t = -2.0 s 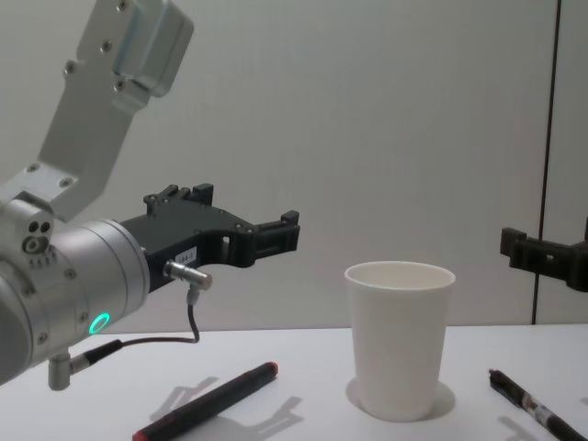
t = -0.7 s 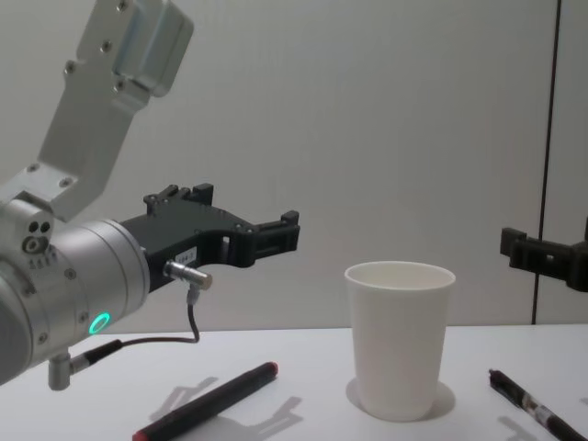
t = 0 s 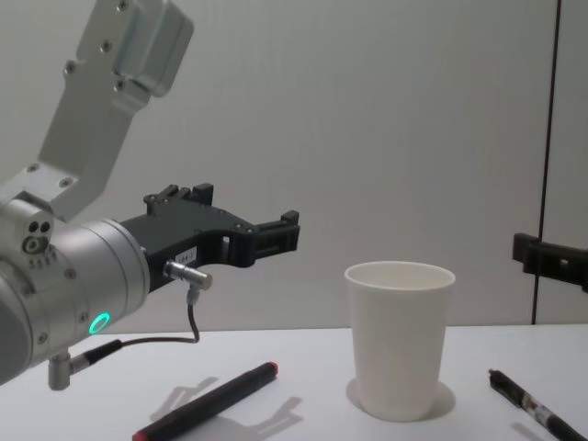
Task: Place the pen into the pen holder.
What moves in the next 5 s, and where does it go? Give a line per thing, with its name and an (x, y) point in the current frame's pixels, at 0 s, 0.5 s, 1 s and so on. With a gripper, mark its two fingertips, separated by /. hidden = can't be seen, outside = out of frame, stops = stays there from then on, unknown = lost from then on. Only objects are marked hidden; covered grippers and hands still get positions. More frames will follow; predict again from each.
right gripper: (520, 246)/(586, 234) (541, 260)/(586, 251) (529, 284)/(586, 278) (514, 322)/(586, 318) (508, 353)/(586, 349) (500, 370)/(581, 364) (493, 386)/(575, 380) (489, 398)/(572, 390) (490, 404)/(573, 392) (490, 408)/(573, 392) (494, 408)/(567, 393)

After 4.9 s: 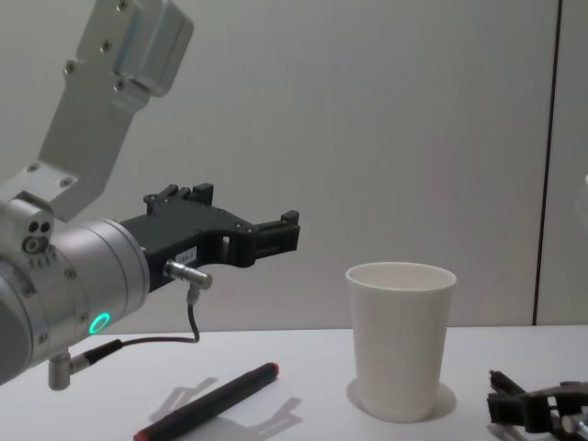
thin black pen: (542, 413) (542, 413) (542, 413) (546, 412) (544, 398) (536, 346) (523, 264) (501, 173) (474, 118) (439, 129) (406, 160)
right gripper: (493, 408)/(568, 393) (497, 408)/(563, 394) (512, 407)/(555, 395) (524, 402)/(545, 395) (524, 385)/(540, 380) (517, 329)/(533, 324) (504, 245)/(521, 240) (484, 153)/(504, 149) (459, 98)/(480, 95) (426, 111)/(446, 107) (394, 145)/(413, 139)

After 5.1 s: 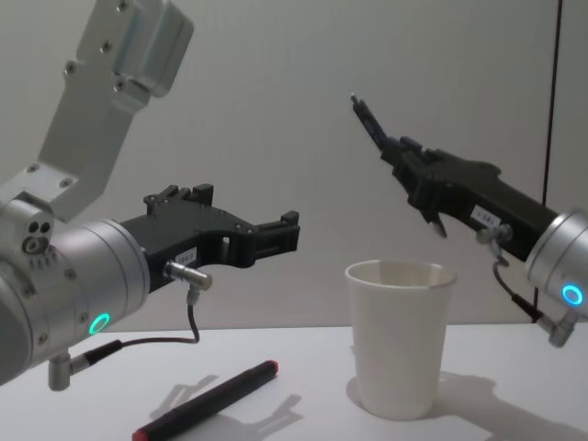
thin black pen: (400, 166) (389, 190) (380, 241) (371, 291) (366, 313) stops
white paper cup: (399, 339) (399, 339) (393, 338) (388, 337) stops
right gripper: (388, 152)/(406, 146) (376, 175)/(393, 169) (367, 185)/(396, 177) (357, 194)/(398, 186) (354, 197)/(410, 188) (382, 192)/(448, 187) (410, 194)/(479, 191) (449, 216)/(526, 209) (494, 235)/(576, 223) (508, 240)/(586, 227) (508, 240)/(586, 227)

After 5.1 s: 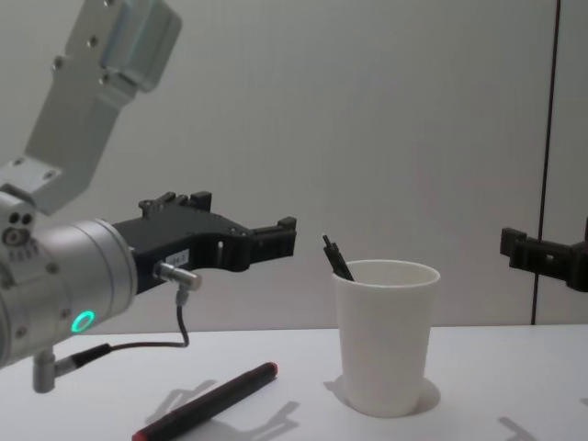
left gripper: (204, 199)/(288, 226) (182, 227)/(264, 255) (180, 266)/(257, 301) (183, 317)/(254, 356) (170, 356)/(238, 398) (165, 371)/(234, 409) (160, 386)/(230, 421) (155, 401)/(226, 433) (158, 405)/(225, 435) (163, 407)/(220, 433) (167, 410)/(218, 432)

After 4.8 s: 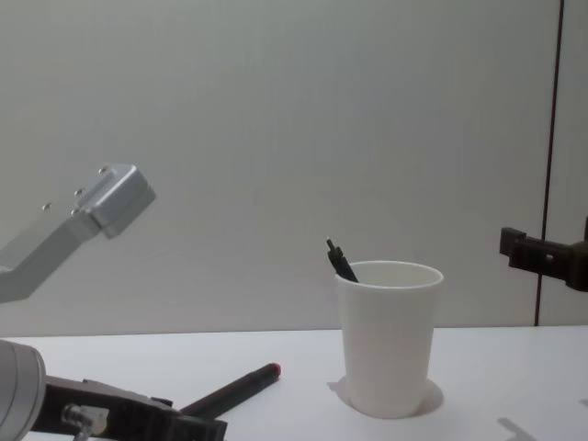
black marker with red ends: (206, 403) (206, 403) (208, 409) (212, 406) (198, 362) (180, 292) (207, 222) (266, 164) (356, 134) (424, 140) (446, 146)
left gripper: (165, 409)/(219, 433) (170, 411)/(217, 431) (182, 415)/(200, 424) (183, 411)/(198, 420) (168, 371)/(185, 377) (152, 304)/(169, 308) (176, 239)/(195, 241) (230, 184)/(249, 187) (311, 160)/(334, 164) (372, 165)/(395, 173) (391, 171)/(415, 179)

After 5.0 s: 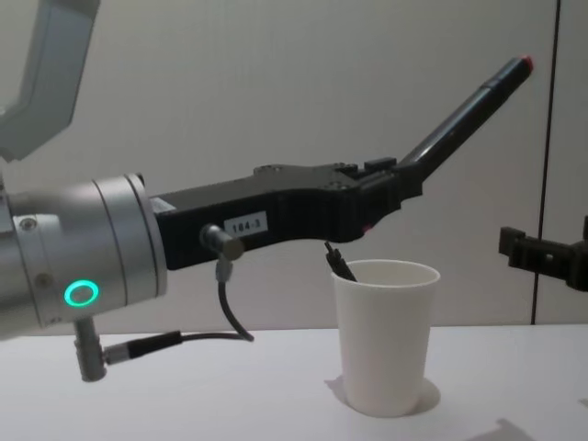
black marker with red ends: (446, 146) (451, 147) (454, 148) (455, 148) (455, 148) (455, 148) (455, 148) (455, 148) (455, 148) (456, 150) (454, 172)
left gripper: (391, 171)/(415, 179) (395, 172)/(419, 180) (398, 173)/(422, 181) (399, 173)/(423, 182) (399, 173)/(423, 182) (399, 173)/(423, 182) (399, 173)/(423, 182) (399, 173)/(423, 182) (399, 173)/(423, 182) (399, 174)/(423, 183) (392, 172)/(432, 184)
right gripper: (506, 239)/(586, 226) (514, 213)/(586, 214) (530, 171)/(586, 196) (549, 99)/(584, 163) (539, 46)/(563, 135) (499, 43)/(526, 136) (461, 59)/(494, 148) (446, 75)/(479, 153) (444, 91)/(472, 145) (446, 101)/(466, 139) (448, 106)/(461, 135)

